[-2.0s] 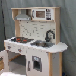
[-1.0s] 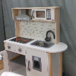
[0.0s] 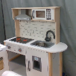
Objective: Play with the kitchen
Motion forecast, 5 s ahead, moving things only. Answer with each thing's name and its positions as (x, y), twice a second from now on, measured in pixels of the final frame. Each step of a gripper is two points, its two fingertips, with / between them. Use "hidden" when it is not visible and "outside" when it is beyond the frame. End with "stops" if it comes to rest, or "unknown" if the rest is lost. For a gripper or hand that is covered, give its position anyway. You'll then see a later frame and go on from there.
gripper: (3, 43)/(8, 45) (4, 39)/(9, 41) (5, 35)/(10, 36) (6, 30)/(11, 31) (8, 26)/(13, 26) (11, 24)/(16, 24) (14, 22)/(20, 23) (18, 20)/(24, 20) (23, 20)/(29, 21) (25, 19)/(31, 20) (26, 18)/(32, 19)

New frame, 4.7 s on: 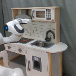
gripper: (26, 19)/(31, 19) (27, 18)/(33, 18) (28, 18)/(34, 18) (31, 17)/(36, 17) (31, 16)/(36, 16) (32, 15)/(35, 16) (34, 16)/(34, 16) (31, 16)/(37, 16) (29, 14)/(34, 14) (32, 16)/(35, 17) (34, 16)/(34, 16)

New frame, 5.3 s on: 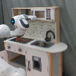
gripper: (33, 16)/(33, 16) (32, 17)/(32, 17) (31, 17)/(31, 17) (31, 17)/(31, 17) (29, 16)/(29, 16) (25, 15)/(31, 15) (17, 10)/(24, 11) (12, 7)/(19, 8) (9, 6)/(16, 7) (8, 5)/(15, 7) (8, 4)/(14, 7)

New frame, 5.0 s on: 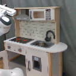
gripper: (8, 4)/(14, 7) (7, 4)/(14, 7) (6, 5)/(13, 8) (5, 5)/(12, 9) (5, 6)/(11, 10) (5, 7)/(11, 12) (6, 8)/(11, 13) (7, 8)/(12, 14) (9, 10)/(13, 16) (11, 11)/(14, 18) (12, 13)/(15, 19)

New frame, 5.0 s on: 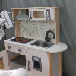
gripper: (12, 13)/(15, 19) (14, 12)/(16, 19) (15, 12)/(18, 19) (16, 10)/(19, 17) (18, 13)/(18, 13) (21, 13)/(21, 13) (29, 12)/(29, 12) (28, 14)/(28, 14) (28, 13)/(28, 13) (34, 13)/(34, 13) (34, 14)/(34, 14)

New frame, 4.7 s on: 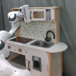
white toy microwave door: (41, 15) (41, 15) (41, 15) (41, 15) (41, 15) (42, 16) (42, 16) (43, 16) stops
gripper: (34, 13)/(34, 13) (34, 14)/(34, 14) (33, 15)/(33, 15) (34, 17)/(34, 17) (36, 17)/(36, 17) (36, 18)/(36, 18) (36, 19)/(36, 19) (37, 19)/(37, 19) (37, 15)/(37, 23) (33, 14)/(34, 22) (25, 14)/(26, 21)

